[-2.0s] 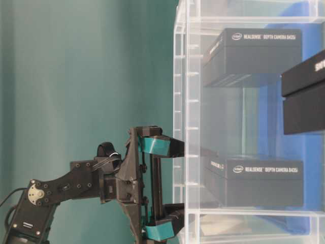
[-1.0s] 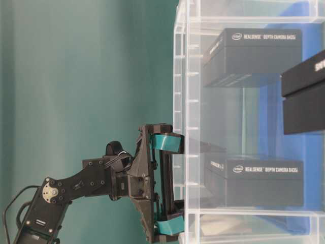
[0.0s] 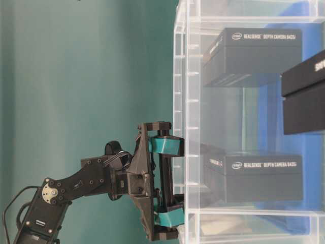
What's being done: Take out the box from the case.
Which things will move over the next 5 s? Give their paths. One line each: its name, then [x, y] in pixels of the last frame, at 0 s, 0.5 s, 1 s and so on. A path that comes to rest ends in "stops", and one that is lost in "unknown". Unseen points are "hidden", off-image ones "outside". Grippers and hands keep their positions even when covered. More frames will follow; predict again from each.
black RealSense camera box: [251, 176] [250, 181] [190, 187] [113, 200] [86, 207] [86, 207] [86, 208] [83, 211] [68, 232] [75, 243] [148, 243]
robot's left gripper: [214, 170] [211, 180] [160, 179] [81, 200] [52, 206] [52, 206] [52, 207] [45, 209] [24, 238] outside outside

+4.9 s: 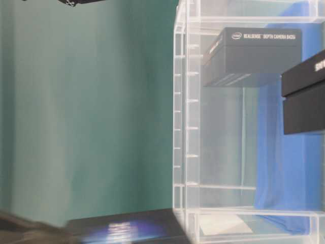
black RealSense camera box: [124, 243] [235, 243] [310, 243] [324, 243] stops

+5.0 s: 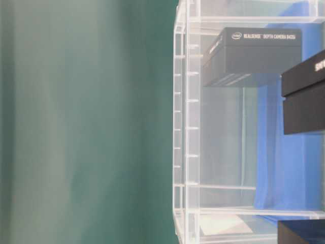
robot's right gripper: outside outside outside outside outside outside [136, 50] [137, 59] [139, 60] [139, 60] [149, 59]

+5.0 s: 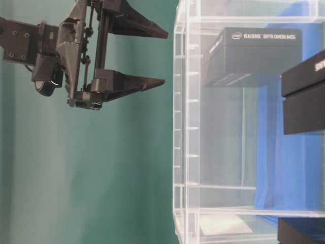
black RealSense camera box: [251, 58] [251, 58] [251, 58] [251, 58] [251, 58] [251, 58] [251, 57] [250, 57] [235, 58] [176, 51] [129, 46]
robot's right gripper: [149, 59] [166, 61] [179, 65] [197, 64] [214, 62] [215, 64] [219, 63] [217, 66] [204, 63] [140, 54] [94, 48]

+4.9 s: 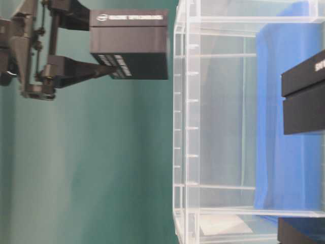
black RealSense camera box: [132, 46] [119, 45] [117, 42] [116, 38] [113, 30] [103, 6] [97, 0] [123, 0] [159, 0] [282, 0] [324, 0]
robot's right gripper: [102, 49] [88, 47] [87, 47] [85, 47] [77, 34] [59, 5] outside outside outside outside outside

